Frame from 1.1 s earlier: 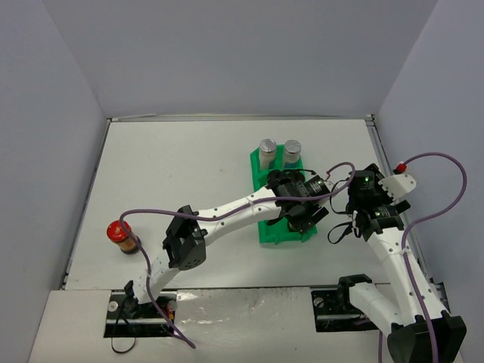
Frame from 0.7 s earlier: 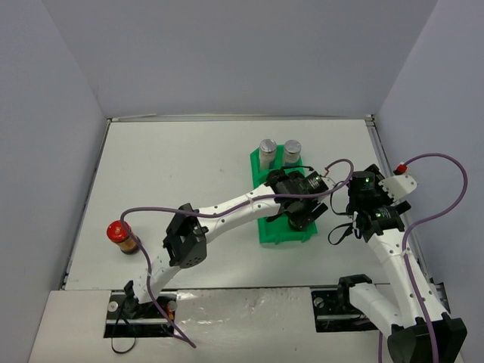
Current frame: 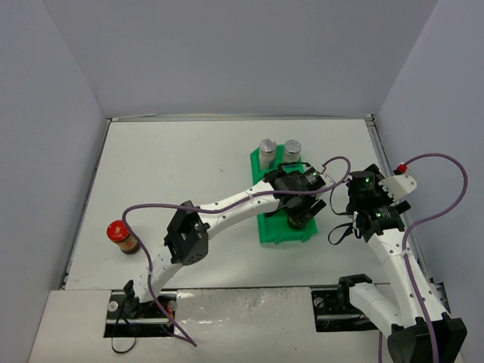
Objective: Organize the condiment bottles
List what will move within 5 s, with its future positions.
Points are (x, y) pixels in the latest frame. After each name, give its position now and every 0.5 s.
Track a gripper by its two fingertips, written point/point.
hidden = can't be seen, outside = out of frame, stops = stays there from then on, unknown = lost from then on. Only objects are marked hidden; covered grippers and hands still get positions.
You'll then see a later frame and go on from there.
red-lidded sauce jar: (123, 237) (123, 237) (123, 237) (123, 237) (123, 237) (123, 237) (123, 237) (124, 236) (141, 222) (200, 182) (247, 194)
robot's left gripper: (292, 210)/(303, 222) (290, 207)/(305, 224) (277, 203)/(293, 221) (186, 189)/(213, 193) (108, 211)/(136, 197) (111, 243)/(135, 224) (110, 246)/(132, 225) (117, 246)/(132, 231) (127, 232)/(142, 221) (188, 183)/(207, 183) (243, 192)/(259, 202)
robot's right gripper: (364, 183)/(383, 207) (362, 184)/(381, 207) (362, 184)/(381, 207) (358, 184)/(376, 206) (354, 185)/(373, 207) (348, 184)/(368, 205) stops

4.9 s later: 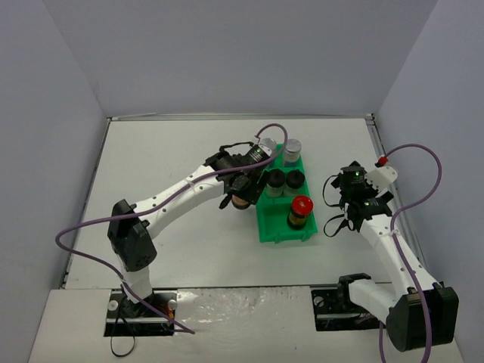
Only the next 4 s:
red-lidded sauce jar: (242, 191) (265, 204) (278, 212) (280, 216) stops
robot's left gripper: (235, 190)/(251, 198) (262, 198)/(276, 209) (273, 206)/(286, 218) (273, 214)/(286, 226) (274, 214)/(286, 226) (272, 208)/(289, 225) (259, 202)/(276, 221) (192, 166)/(217, 172) (174, 176)/(199, 177)
robot's right gripper: (345, 183)/(366, 203) (347, 184)/(368, 204) (348, 184)/(368, 204) (348, 184)/(369, 204) (348, 184)/(369, 204) (348, 184)/(369, 204) (348, 184)/(369, 204) (347, 176)/(368, 195) (339, 152)/(362, 167)

